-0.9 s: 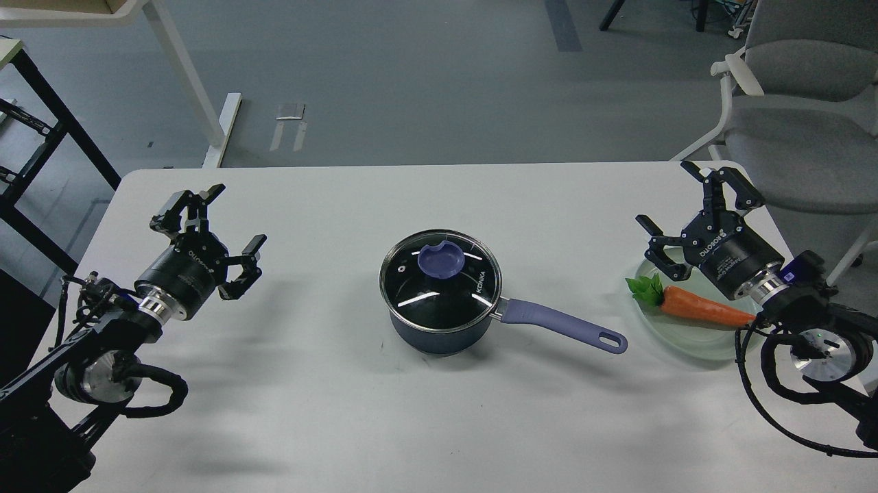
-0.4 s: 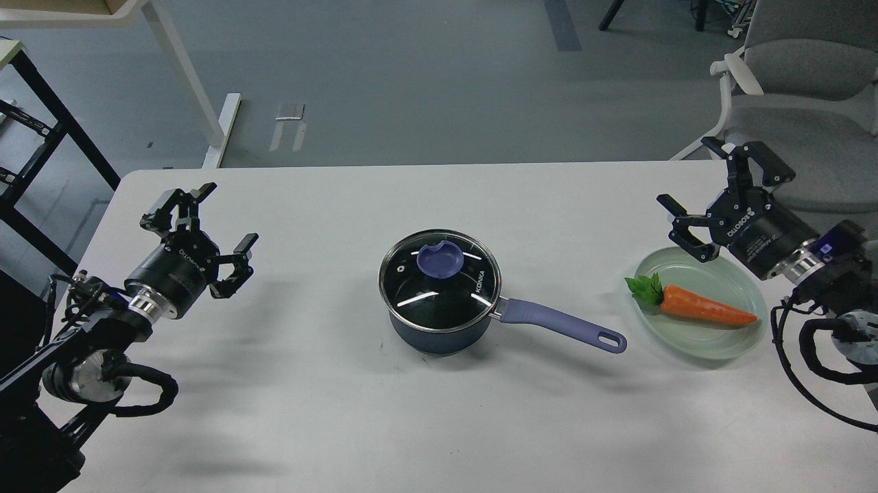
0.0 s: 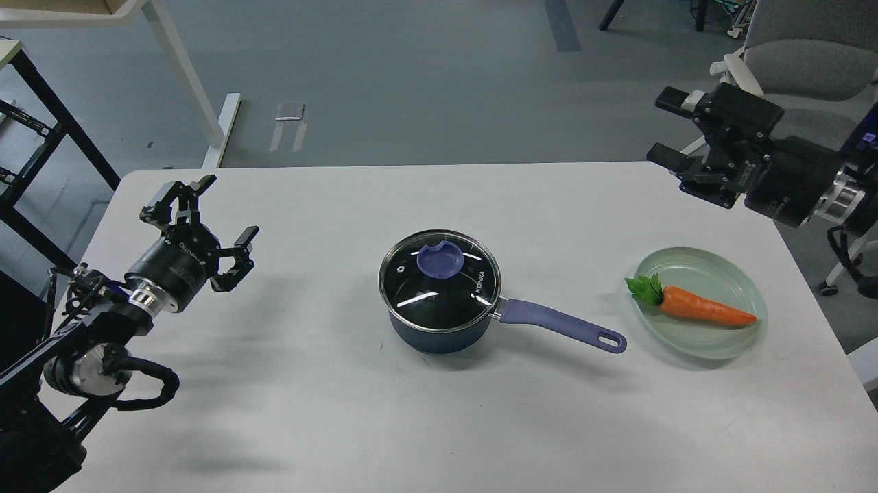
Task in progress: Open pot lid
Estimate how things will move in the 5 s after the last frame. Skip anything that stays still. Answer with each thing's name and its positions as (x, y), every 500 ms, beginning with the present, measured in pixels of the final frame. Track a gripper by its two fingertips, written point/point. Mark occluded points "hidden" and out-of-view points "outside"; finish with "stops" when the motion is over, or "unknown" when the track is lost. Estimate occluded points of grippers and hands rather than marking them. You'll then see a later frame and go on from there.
robot's left gripper: (209, 179)/(249, 225) (197, 170)/(241, 216) (199, 166)/(243, 212) (204, 165)/(248, 212) (205, 164)/(249, 211) (203, 147)/(245, 196) (258, 103)/(274, 152) (397, 156)/(371, 158) (459, 244)/(431, 195) (470, 272)/(445, 222) (461, 279)/(437, 233)
robot's right gripper: (650, 102)/(646, 149) (564, 261)/(594, 233) (574, 341)/(594, 293) (577, 351)/(595, 310) (568, 351)/(580, 321) (566, 348)/(574, 327) stops

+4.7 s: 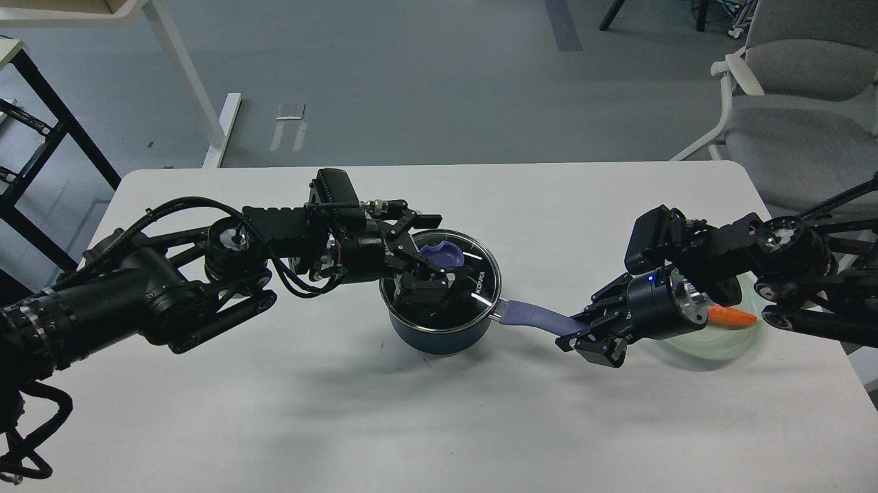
glass lid with purple knob: (440, 281) (436, 276) (431, 271) (355, 241) (243, 277) (215, 304) (224, 315) stops
robot's left gripper: (464, 272)/(439, 225) (460, 276)/(439, 237) (456, 269)/(445, 248) (373, 217)/(360, 196) (248, 275)/(233, 255) (223, 294)/(206, 276) (239, 317)/(212, 288) (234, 297)/(196, 266) (187, 118)/(177, 159) (141, 53)/(167, 113) (162, 65)/(200, 125)
robot's right gripper: (562, 342)/(569, 326) (562, 342)/(568, 326) (562, 342)/(568, 326) (563, 342)/(569, 325) (561, 339)/(568, 323) (562, 339)/(568, 323) (562, 339)/(569, 323) (563, 339)/(570, 322) (562, 342)/(573, 316) (556, 313)/(579, 270) (582, 94)/(602, 126)

